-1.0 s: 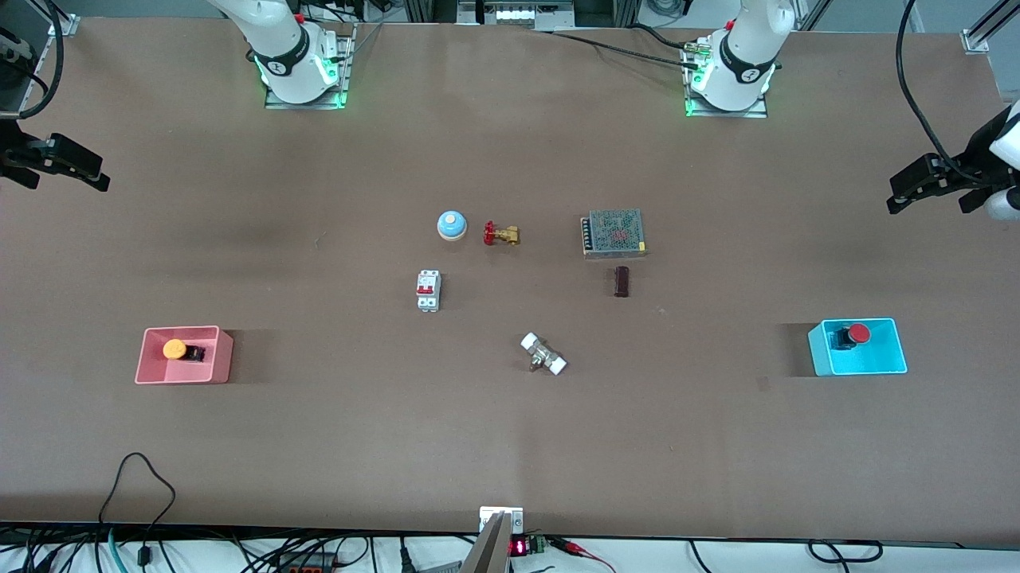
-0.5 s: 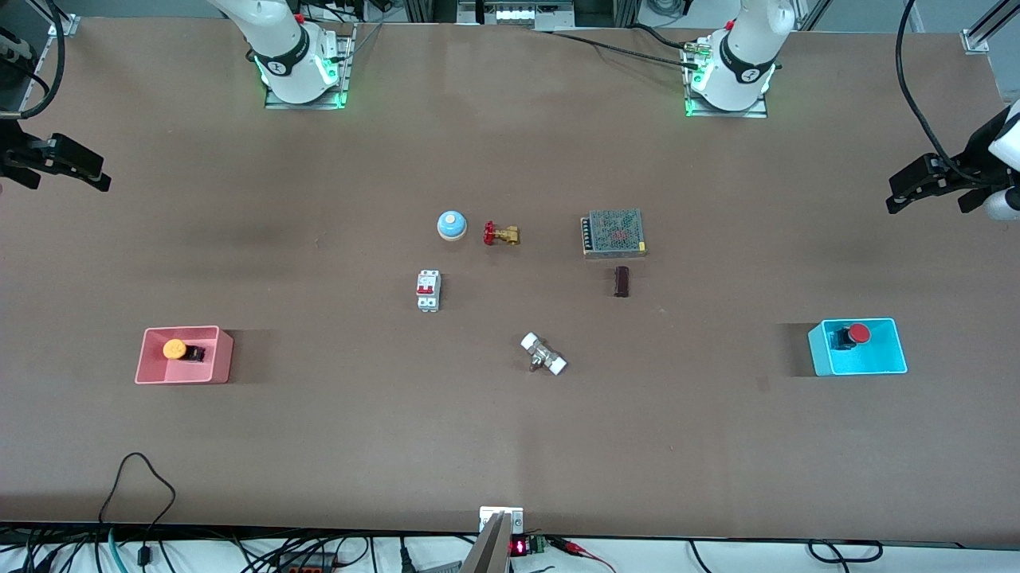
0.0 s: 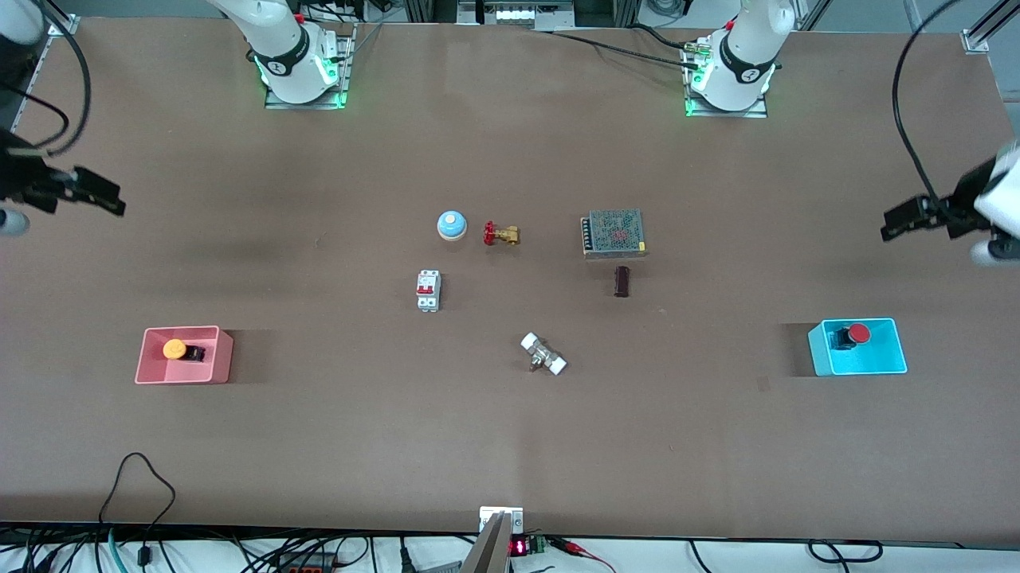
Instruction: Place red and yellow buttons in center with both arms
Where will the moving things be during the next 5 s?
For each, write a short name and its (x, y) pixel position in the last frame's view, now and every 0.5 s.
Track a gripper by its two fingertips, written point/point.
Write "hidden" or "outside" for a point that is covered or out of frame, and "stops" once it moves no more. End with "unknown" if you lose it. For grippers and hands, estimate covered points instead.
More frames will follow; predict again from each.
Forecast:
yellow push button: (182, 350) (182, 350) (182, 350) (182, 350) (182, 350) (182, 350) (182, 350) (178, 351) (171, 353) (207, 349) (257, 343)
red push button: (853, 336) (853, 336) (853, 336) (853, 336) (853, 336) (863, 343) (857, 340) (818, 335) (763, 334) stops
robot's left gripper: (886, 237)/(947, 236) (890, 297)/(943, 299) (849, 323)/(895, 325) (844, 327)/(886, 328) (844, 330)/(871, 331) (854, 337)/(873, 337) (861, 331)/(882, 332) (794, 323)/(815, 323) (756, 328)/(775, 327) (750, 327)/(770, 327) (769, 340)/(811, 337)
robot's right gripper: (58, 211)/(120, 214) (92, 286)/(147, 291) (127, 327)/(178, 331) (139, 343)/(188, 344) (146, 345)/(194, 346) (149, 346)/(195, 347) (159, 346)/(189, 347) (165, 349)/(186, 349) (154, 349)/(175, 348) (143, 341)/(167, 340) (236, 338)/(256, 335)

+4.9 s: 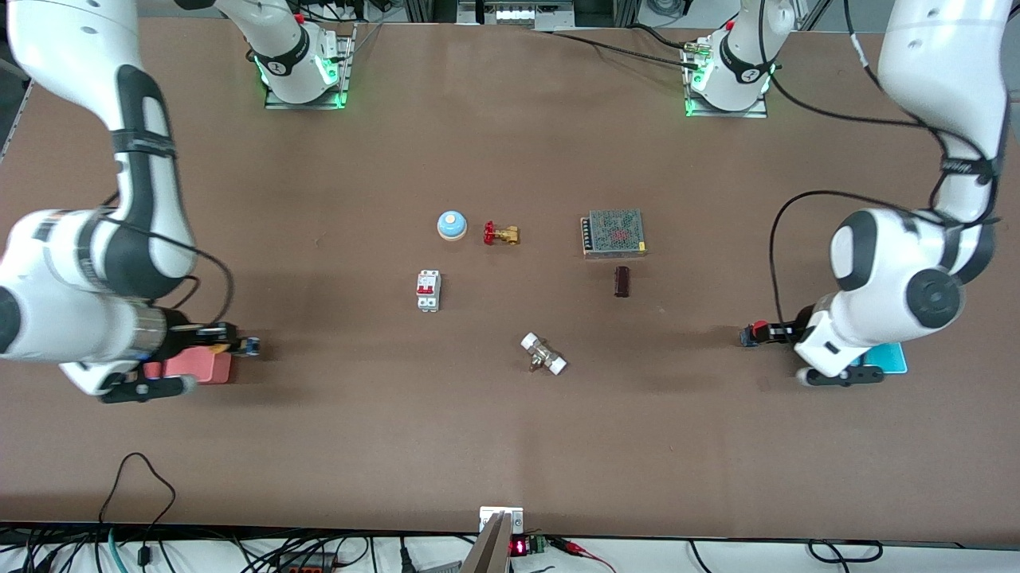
yellow push button: (234, 345) (316, 337) (367, 327) (377, 323) stops
robot's left gripper: (758, 338)/(793, 336) (797, 319)/(848, 316) (831, 268)/(888, 266) (849, 231)/(911, 229) (864, 212)/(931, 212) (865, 219)/(932, 220) stops
robot's right gripper: (210, 340)/(231, 338) (299, 333)/(319, 331) (348, 325)/(367, 324) (354, 323)/(379, 321) (344, 323)/(388, 325) (309, 320)/(358, 328) (200, 292)/(253, 308) (83, 276)/(141, 287) (53, 234)/(115, 239) (58, 205)/(118, 209) (62, 186)/(121, 190)

